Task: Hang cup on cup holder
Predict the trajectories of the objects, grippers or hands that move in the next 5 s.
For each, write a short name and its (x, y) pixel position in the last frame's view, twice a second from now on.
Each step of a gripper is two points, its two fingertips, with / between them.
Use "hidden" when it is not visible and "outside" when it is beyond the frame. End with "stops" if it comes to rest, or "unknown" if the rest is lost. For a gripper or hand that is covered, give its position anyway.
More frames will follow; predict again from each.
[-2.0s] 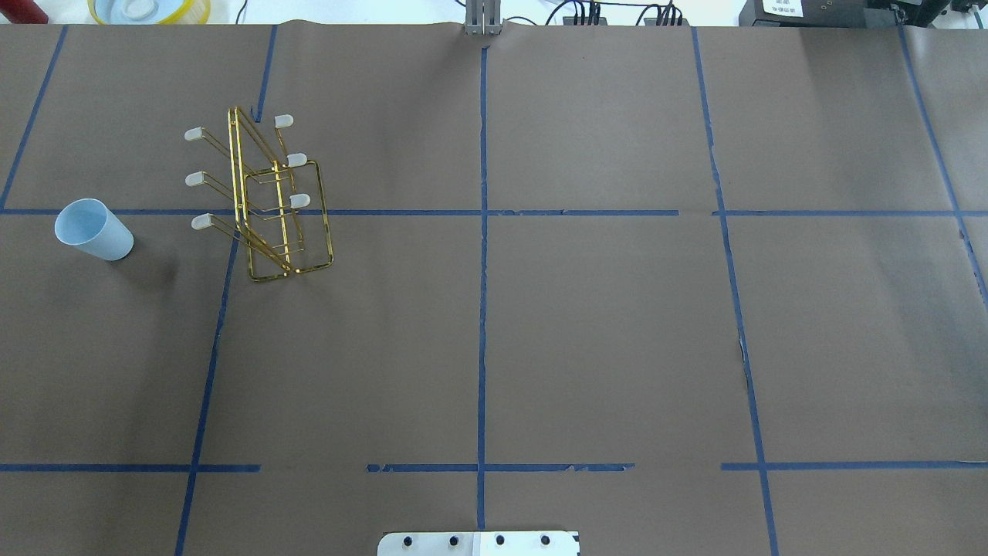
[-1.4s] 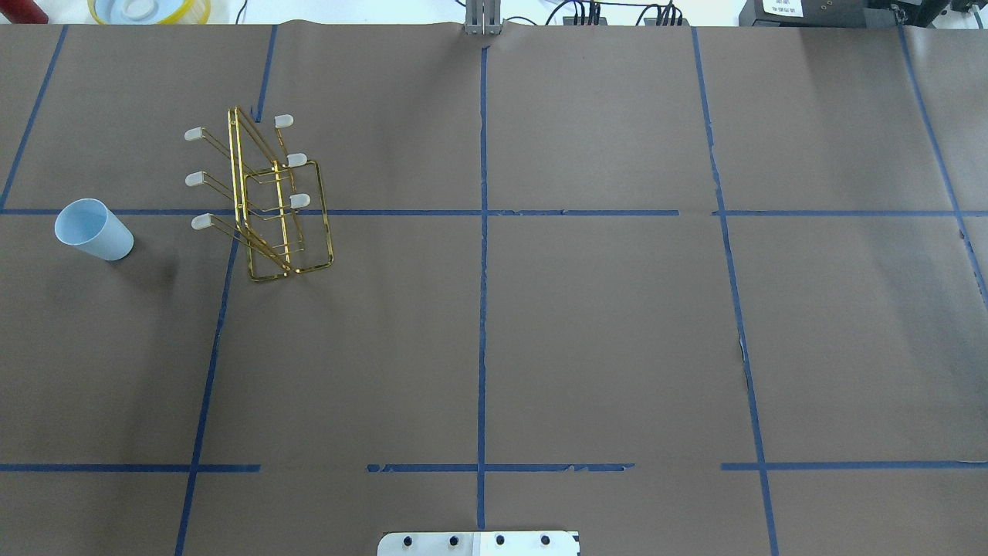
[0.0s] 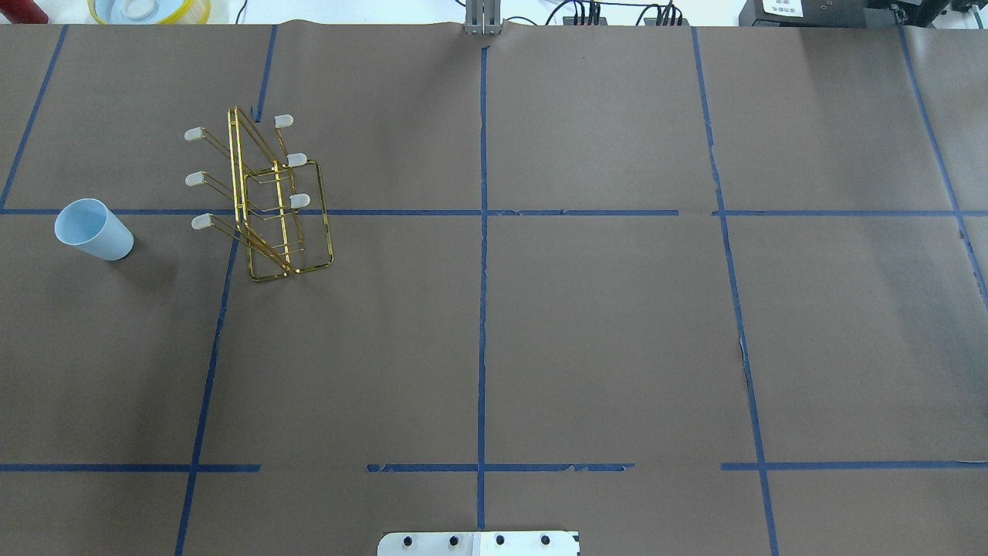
robot's left gripper: outside outside outside outside outside outside/(36, 130) outside/(59, 165) (5, 202)/(69, 195) (18, 231)/(80, 223) (26, 246)/(88, 237) (54, 246)/(113, 238)

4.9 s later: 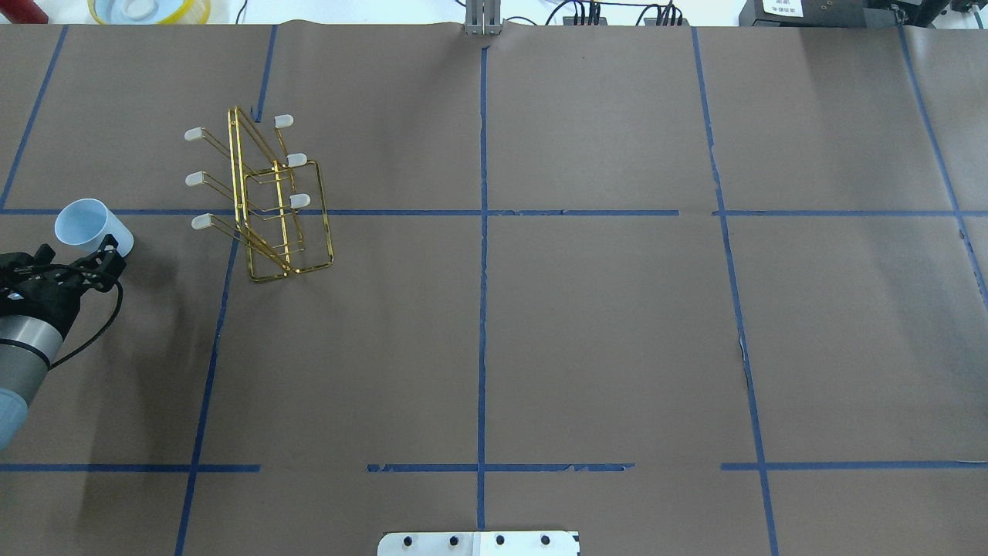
light blue cup: (94, 230) (94, 230) (93, 229) (93, 226) (94, 220) (94, 218) (96, 218) (99, 218) (104, 206) (107, 184) (122, 200)
robot's left gripper: (52, 246)/(111, 238) (57, 249)/(116, 241) (68, 240)/(125, 231) (68, 217)/(125, 207) (75, 214)/(130, 204) (80, 219)/(135, 210) (85, 220)/(135, 211) (95, 223)/(137, 216) (102, 217)/(142, 211) (104, 192)/(148, 192) (78, 156)/(131, 173)

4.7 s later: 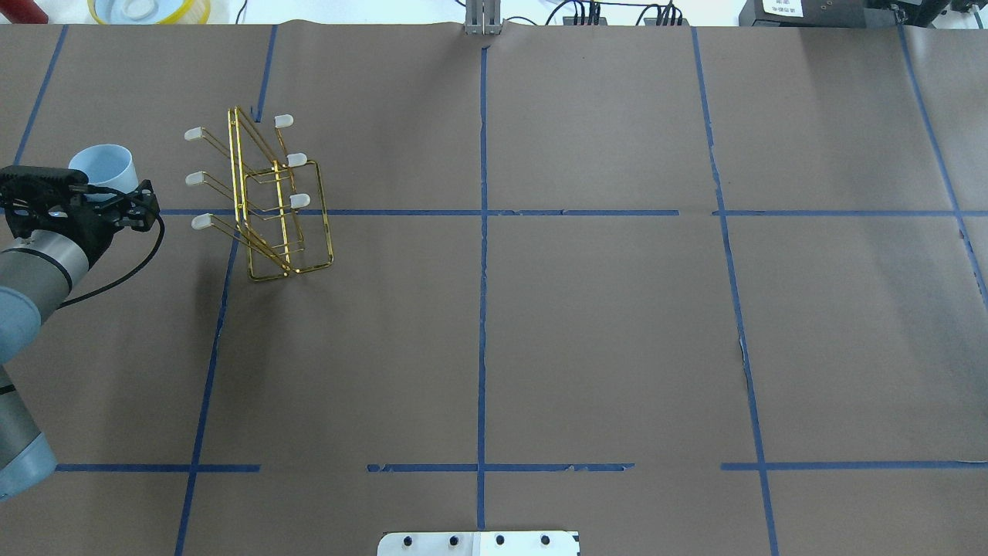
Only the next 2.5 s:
light blue cup: (108, 176) (129, 212) (60, 274) (64, 294) (75, 315) (80, 326)
robot's left gripper: (100, 181)/(146, 185) (61, 146)/(131, 176) (27, 125)/(104, 157) (0, 97)/(82, 122) (15, 63)/(86, 81) (21, 80)/(83, 96)

